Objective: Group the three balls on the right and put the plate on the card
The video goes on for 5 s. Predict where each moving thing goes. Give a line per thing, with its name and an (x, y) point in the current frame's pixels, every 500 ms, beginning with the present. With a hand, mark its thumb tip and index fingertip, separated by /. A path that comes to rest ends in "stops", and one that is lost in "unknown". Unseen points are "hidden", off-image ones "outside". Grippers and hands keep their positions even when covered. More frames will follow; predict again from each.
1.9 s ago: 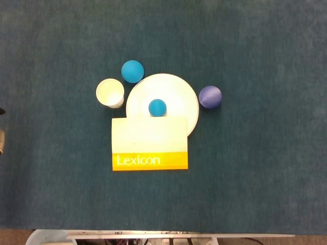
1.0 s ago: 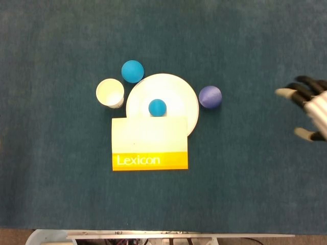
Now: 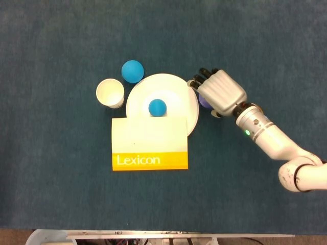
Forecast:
purple cone: (210, 97) (213, 92) (220, 84) (225, 80) (230, 79) stops
small blue ball: (157, 108) (157, 108) (157, 108) (157, 108) (157, 108) (157, 108) (157, 108) (157, 108) (157, 109) (160, 110) (175, 103)
right robot hand: (213, 112)/(189, 84) (218, 105)/(199, 79) (226, 95)/(211, 70) (231, 93)/(215, 66) (228, 97)/(209, 69) (202, 115)/(178, 87) (177, 121)/(154, 96) (166, 117)/(146, 95) (164, 118)/(146, 100) (165, 118)/(149, 102) (180, 113)/(164, 96)

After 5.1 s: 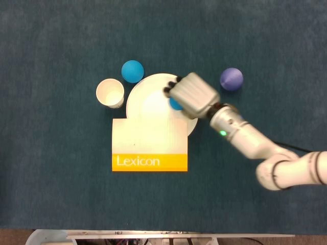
small blue ball: (178, 102) (219, 103) (237, 108) (236, 111) stops
right robot hand: (183, 111)/(168, 95) (224, 113)/(209, 96) (242, 118)/(226, 101) (242, 119)/(224, 102) (229, 111)/(209, 92) (197, 98)/(176, 79) (155, 90)/(134, 76) (137, 83)/(118, 68) (138, 80)/(118, 61) (138, 82)/(121, 64) (142, 78)/(124, 58)

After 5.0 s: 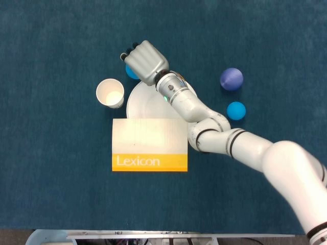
small blue ball: (236, 111) (236, 111) (236, 111) (236, 111) (236, 111) (226, 118) (225, 121) (225, 121) (229, 119) (240, 115) hidden
large blue ball: (136, 68) (149, 70) (213, 77) (248, 84) (253, 94) (255, 92) (250, 93) stops
right robot hand: (142, 78)/(124, 58) (159, 82)/(136, 60) (222, 88)/(201, 66) (257, 96)/(238, 73) (264, 104)/(244, 82) (267, 107)/(241, 82) (254, 116)/(225, 92) (235, 132)/(208, 118) (236, 131)/(214, 119) (247, 120)/(226, 108) (234, 123)/(214, 110)

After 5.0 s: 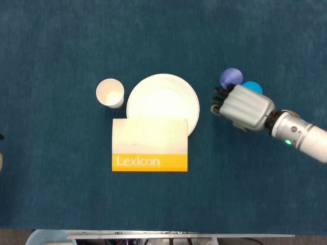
white and yellow Lexicon card: (150, 145) (150, 145) (150, 145) (150, 145) (138, 145) (126, 145) (124, 144) stops
white plate: (163, 110) (163, 110) (163, 110) (163, 110) (163, 110) (163, 110) (163, 110) (163, 110) (163, 110) (163, 110) (156, 108)
right robot hand: (234, 123)/(214, 110) (221, 132)/(190, 116) (197, 136)/(165, 123) (187, 142)/(154, 130) (171, 142)/(137, 128) (157, 138)/(123, 122) (175, 129)/(142, 111) (198, 119)/(166, 100) (201, 120)/(173, 104) (194, 122)/(165, 106) (186, 119)/(162, 107)

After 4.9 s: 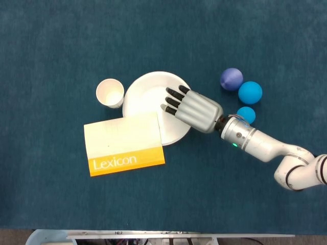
white plate: (158, 109) (148, 107) (163, 96) (178, 98) (163, 104) (132, 116) (123, 128) (133, 137) (131, 137) (135, 139) (139, 140)
white paper cup: (110, 93) (101, 93) stops
right robot hand: (188, 121)/(162, 107) (179, 113)/(163, 108) (188, 100)/(174, 94) (190, 94)/(177, 88) (172, 100)/(158, 93) (142, 115)/(127, 108) (135, 132)/(120, 128) (150, 141)/(136, 137) (155, 146)/(135, 138) (162, 153)/(132, 143) (166, 153)/(131, 140)

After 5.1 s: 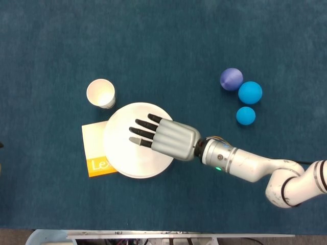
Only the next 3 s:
white plate: (141, 140) (141, 140) (132, 139) (129, 139) stops
right robot hand: (167, 152)/(130, 139) (177, 148)/(143, 134) (166, 148)/(125, 132) (187, 133)/(149, 109) (244, 105)/(215, 67) (308, 95)/(290, 44) outside
left robot hand: (0, 193)/(0, 164) outside outside outside outside outside (0, 157)/(4, 128)

